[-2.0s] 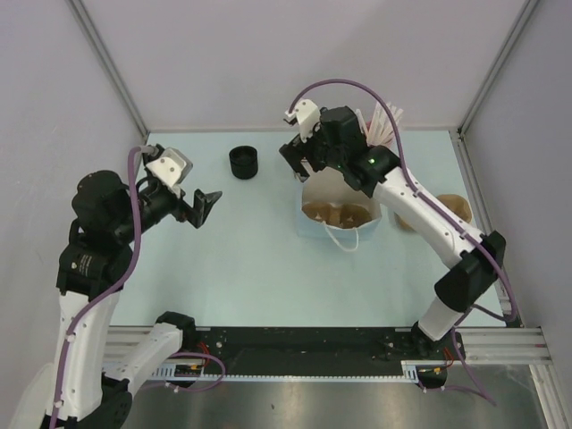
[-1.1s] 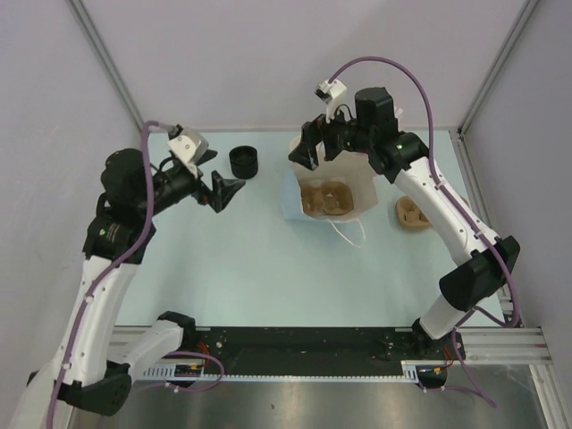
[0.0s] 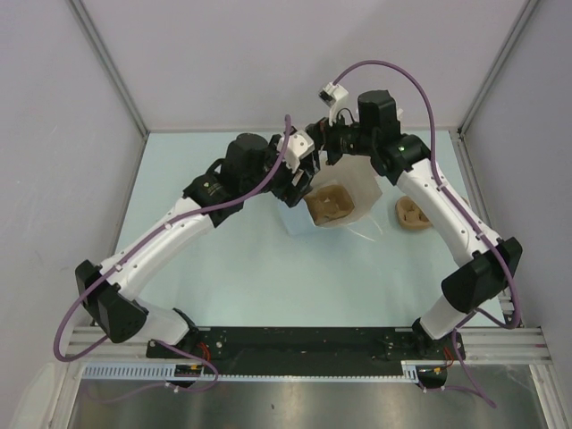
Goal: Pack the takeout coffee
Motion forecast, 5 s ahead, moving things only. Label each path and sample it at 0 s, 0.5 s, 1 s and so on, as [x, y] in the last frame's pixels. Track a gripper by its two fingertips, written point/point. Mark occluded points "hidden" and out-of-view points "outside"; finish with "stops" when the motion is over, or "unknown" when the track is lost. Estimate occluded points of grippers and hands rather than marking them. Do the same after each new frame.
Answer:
robot's left gripper: [294, 166]/[312, 188] [299, 171]/[305, 179] [300, 172]/[308, 181] [307, 178]/[307, 178] [308, 183]/[308, 183] [302, 183]/[302, 183] [292, 170]/[292, 170] [292, 167]/[292, 167] [293, 168]/[293, 168] [290, 165]/[290, 165] [289, 164]/[289, 164]
robot's right gripper: [289, 162]/[308, 147] [294, 163]/[313, 147] [298, 164]/[317, 149] [303, 165]/[323, 150] [307, 177]/[328, 161] [301, 178]/[322, 158] [290, 202]/[305, 177] [292, 201]/[309, 177] [298, 191]/[317, 170] [300, 189]/[321, 167] [301, 190]/[322, 166]

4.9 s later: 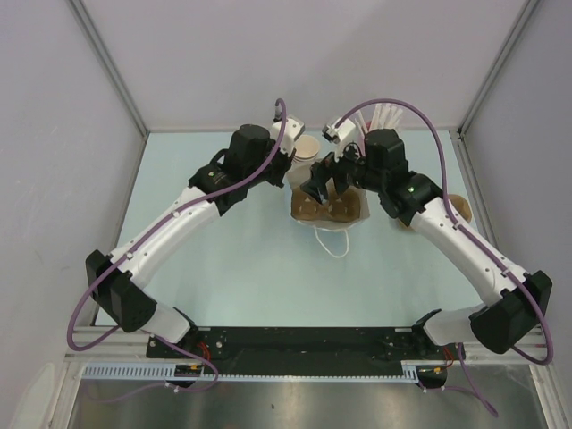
light blue paper bag: [329, 198] [322, 190] [322, 197] [303, 202] [262, 197] [218, 198] [183, 207] [171, 207] [163, 206] [157, 206] [153, 205]
brown pulp cup carrier: [326, 206] [322, 194] [326, 209] [313, 206] [272, 197] [226, 208] [190, 216] hidden hidden hidden hidden
robot's left gripper: [290, 164]/[290, 164] [287, 163]/[287, 163] [287, 162]/[287, 162] [266, 153]/[266, 153] [250, 153]/[250, 153] [196, 125]/[196, 125] [159, 130]/[159, 130] [129, 150]/[135, 151] [184, 140]/[214, 154] [209, 121]/[242, 144] [232, 159]/[259, 179]
robot's right gripper: [302, 186]/[323, 163] [300, 223]/[313, 197] [303, 210]/[305, 184] [324, 199]/[313, 177] [290, 237]/[268, 222] [281, 245]/[260, 234] [320, 181]/[302, 166] [335, 153]/[323, 146] [331, 131]/[321, 135] [295, 102]/[320, 81] [288, 160]/[307, 146]

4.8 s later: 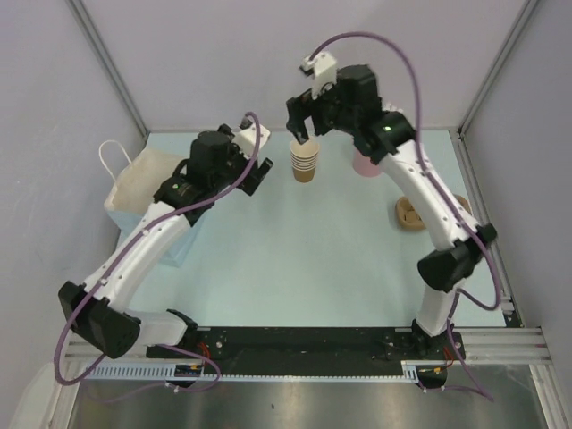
brown paper cup: [305, 151] [305, 151] [305, 151] [305, 151] [306, 148] [308, 143] [310, 138] hidden [320, 227] [319, 232] [317, 233]
robot's left gripper: [233, 150]/[260, 171] [232, 156]/[261, 176] [234, 159]/[262, 178] [234, 158]/[262, 177] [235, 159]/[263, 178] [235, 159]/[263, 178] [235, 159]/[262, 178] [230, 147]/[258, 166] [238, 150]/[261, 169] [233, 143]/[254, 161] [241, 149]/[257, 165]
robot's right gripper: [289, 125]/[316, 106] [291, 162]/[305, 151] [293, 160]/[301, 154] [294, 159]/[300, 154] [297, 156]/[298, 155] [299, 153]/[299, 153] [297, 137]/[297, 137] [313, 156]/[313, 156] [315, 222]/[315, 222] [309, 230]/[309, 230] [310, 240]/[313, 232]

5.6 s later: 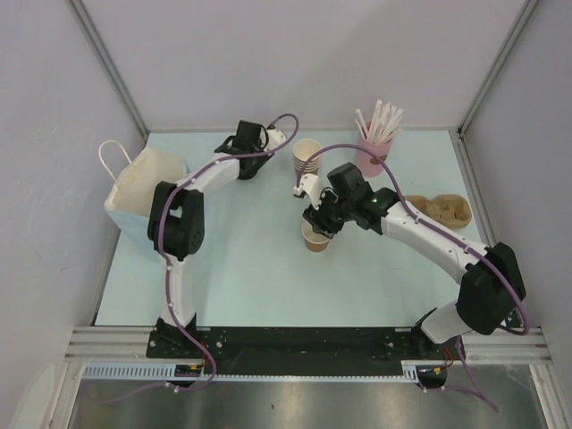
black cup lid: hidden hidden [240, 137] [252, 139] [267, 142] [282, 145] [285, 146] [285, 146] [295, 167] [313, 209] [322, 231]
robot's left gripper: [246, 159]/[253, 166] [249, 152]/[250, 153] [247, 141]/[247, 141] [263, 121]/[263, 121] [277, 145]/[277, 145] [281, 142]/[281, 142] [283, 143]/[283, 143] [281, 144]/[281, 144] [240, 124]/[260, 131] [209, 152]/[235, 162] [200, 156]/[228, 168]
robot's right gripper: [314, 230]/[320, 218] [316, 230]/[322, 218] [323, 219]/[333, 204] [307, 171]/[322, 148] [285, 157]/[296, 137] [283, 162]/[295, 146] [281, 160]/[289, 151] [283, 155]/[283, 155] [296, 164]/[296, 164] [318, 208]/[318, 208] [322, 240]/[322, 240]

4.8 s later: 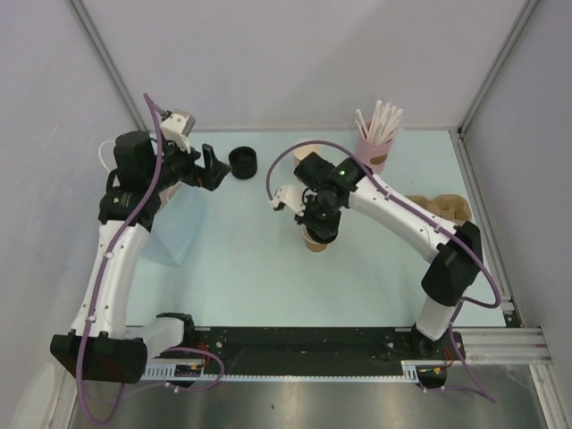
robot's left gripper: [202, 155]/[230, 166] [197, 156]/[227, 168] [197, 155]/[226, 167] [197, 155]/[227, 168] [197, 155]/[227, 168] [197, 155]/[227, 168] [217, 162]/[243, 178] [274, 191]/[292, 211] [298, 203]/[313, 221] [306, 209]/[320, 224] [307, 214]/[320, 228]
robot's right gripper: [323, 235]/[323, 235] [321, 236]/[321, 236] [320, 237]/[320, 237] [318, 239]/[318, 238] [315, 239]/[316, 234] [306, 230]/[309, 211] [339, 203]/[356, 183] [348, 213]/[367, 200] stops

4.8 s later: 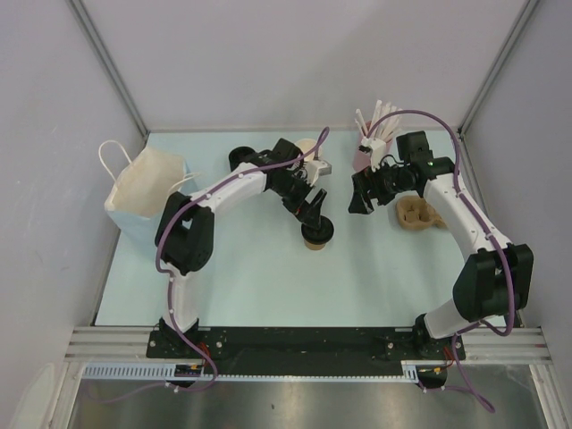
robot's left gripper: [306, 214]/[320, 228] [309, 217]/[319, 227] [313, 220]/[319, 226] [313, 219]/[319, 226] [308, 208]/[318, 219] [300, 201]/[311, 212] [278, 199]/[290, 209] [280, 200]/[292, 210] [281, 202]/[293, 212] [283, 204]/[295, 215] [290, 211]/[301, 222]
robot's right gripper: [350, 209]/[368, 197] [351, 209]/[369, 196] [351, 209]/[369, 196] [343, 215]/[360, 201] [322, 218]/[338, 206] [322, 215]/[336, 209] [315, 225]/[328, 219] [315, 224]/[325, 220] [317, 225]/[329, 221] [319, 226]/[329, 222] [318, 223]/[324, 222]

